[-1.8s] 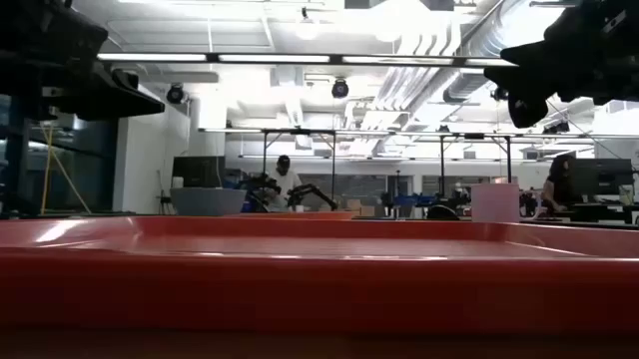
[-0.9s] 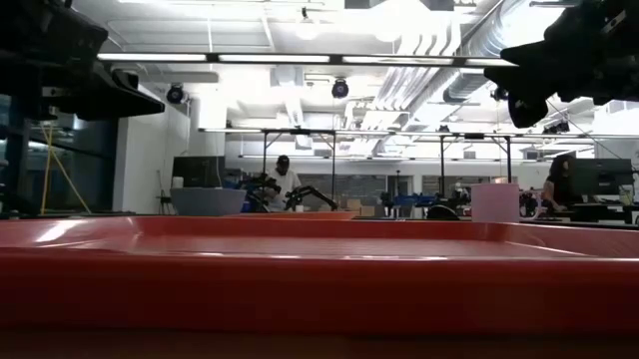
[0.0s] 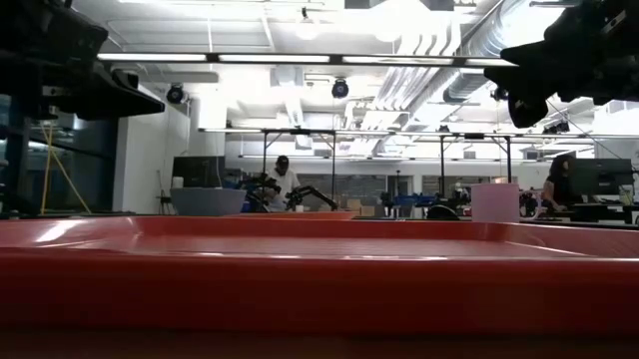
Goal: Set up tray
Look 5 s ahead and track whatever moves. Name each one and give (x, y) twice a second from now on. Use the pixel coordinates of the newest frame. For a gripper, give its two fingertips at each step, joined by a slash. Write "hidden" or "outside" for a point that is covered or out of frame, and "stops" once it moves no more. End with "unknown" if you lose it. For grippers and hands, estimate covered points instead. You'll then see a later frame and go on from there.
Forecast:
robot's right gripper: (497, 58)/(486, 72) (497, 58)/(486, 72) (498, 53)/(486, 69) (493, 6)/(484, 23) outside outside outside outside outside outside outside

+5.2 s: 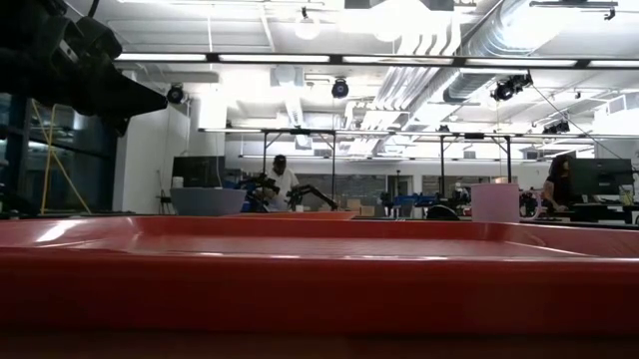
pink mug: (497, 204) (497, 204) (497, 204) (497, 204) (497, 204) (497, 204) (497, 204) (497, 204) (497, 204) (497, 204) (490, 184)
robot's left gripper: (166, 106)/(163, 102) (166, 105)/(163, 101) (166, 106)/(163, 102) (165, 108)/(162, 105) (163, 112)/(161, 109) (160, 117)/(157, 113) stops
robot's right gripper: outside outside (531, 95)/(536, 94) (513, 172)/(518, 171) (536, 163)/(546, 153) (528, 169)/(539, 164) (524, 184)/(540, 173) (489, 188)/(505, 183) (483, 200)/(494, 195) (481, 204)/(489, 200) (486, 202)/(486, 202)

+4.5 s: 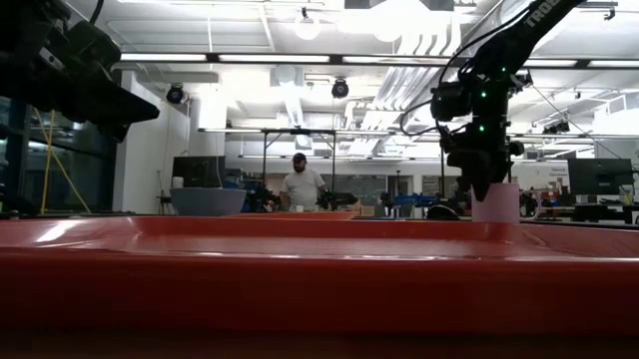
pink mug: (497, 204) (490, 184) (483, 165) (455, 97) (468, 93) (464, 158) (466, 185) (471, 185) stops
robot's right gripper: (481, 204)/(489, 200) (486, 202)/(486, 202) (464, 150)/(464, 150) (441, 72)/(441, 72) (451, 72)/(451, 72) (444, 162)/(444, 162) (447, 173)/(447, 173) (444, 175)/(444, 175) (445, 175)/(445, 175) (439, 174)/(439, 174) (442, 189)/(442, 189)

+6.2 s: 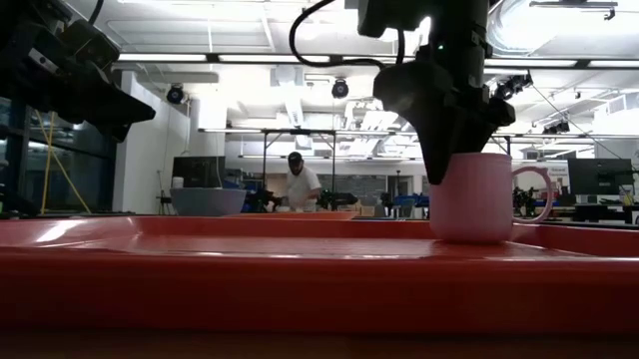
robot's right gripper: (434, 188)/(451, 190) (435, 140)/(453, 148) (415, 62)/(432, 75) (389, 95)/(405, 104) (349, 155)/(365, 167) (355, 172)/(372, 183) (354, 191)/(371, 203) (352, 200)/(370, 214) (346, 197)/(363, 211) (341, 199)/(360, 214) (345, 206)/(366, 219)

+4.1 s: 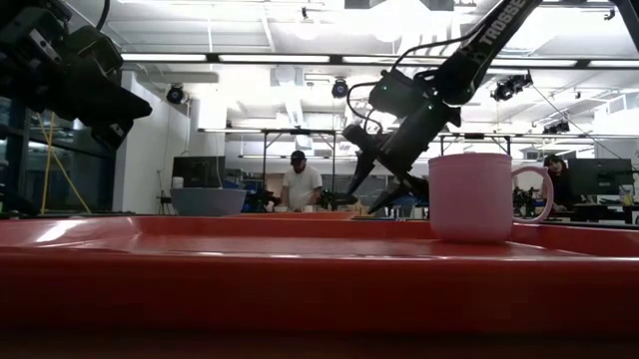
salmon pink plate: (290, 216) (290, 216) (290, 216) (290, 216) (289, 216) (287, 216) (284, 215) (277, 210) (287, 201) (301, 188) (315, 161)
robot's right gripper: (345, 197)/(362, 211) (344, 203)/(364, 217) (347, 206)/(368, 218) (328, 214)/(348, 228) (327, 210)/(347, 225) (329, 212)/(343, 223) (334, 216)/(339, 220) (339, 222)/(339, 222) (346, 205)/(346, 205) (358, 159)/(358, 159) (365, 116)/(365, 116)

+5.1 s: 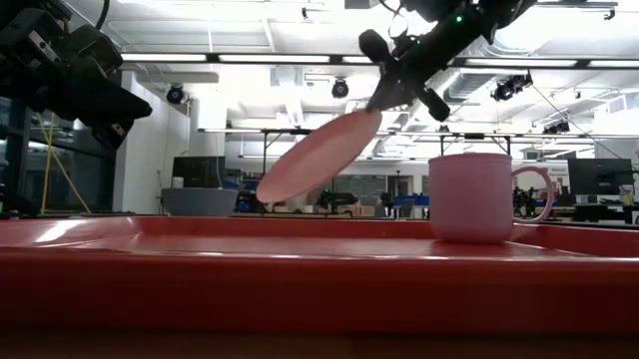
salmon pink plate: (318, 156) (309, 139) (299, 123) (289, 107) (286, 102) (280, 87) (279, 86) (276, 77) (278, 72) (275, 54) (228, 60)
robot's left gripper: (148, 114)/(144, 109) (148, 114)/(144, 109) (163, 106)/(161, 101) (169, 122)/(169, 116) (171, 118)/(171, 87) (178, 120)/(179, 89) (194, 115)/(195, 83) (215, 107)/(217, 85) (216, 88)/(216, 88) (211, 85)/(211, 85) (162, 111)/(162, 110)
robot's right gripper: (364, 110)/(364, 110) (343, 76)/(343, 76) (345, 79)/(345, 79) (340, 69)/(340, 69) (337, 64)/(337, 64) (333, 52)/(333, 52) (332, 51)/(332, 51) (331, 45)/(331, 45) (332, 42)/(332, 42) (355, 21)/(357, 26) (383, 63)/(393, 76)

